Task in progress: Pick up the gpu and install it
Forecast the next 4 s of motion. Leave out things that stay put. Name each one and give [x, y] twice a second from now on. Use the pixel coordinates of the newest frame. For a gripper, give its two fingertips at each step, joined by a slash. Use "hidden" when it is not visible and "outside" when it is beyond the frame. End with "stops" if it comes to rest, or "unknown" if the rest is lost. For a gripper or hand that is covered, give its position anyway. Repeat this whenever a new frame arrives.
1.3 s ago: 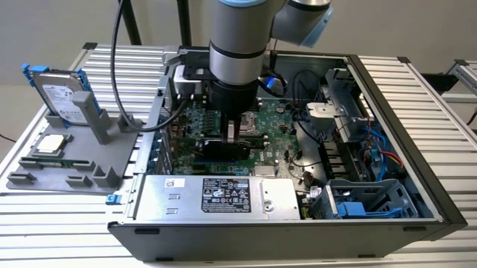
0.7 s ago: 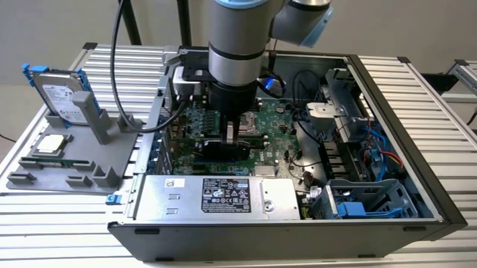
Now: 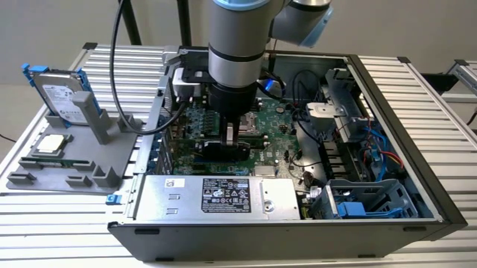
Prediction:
gripper: [225, 150]/[225, 150] [225, 152]/[225, 152] [224, 153]/[224, 153] [224, 153]/[224, 153] [225, 133]/[225, 166] [225, 130]/[225, 164] [225, 123]/[225, 157] [226, 117]/[226, 152] [225, 138]/[225, 138]

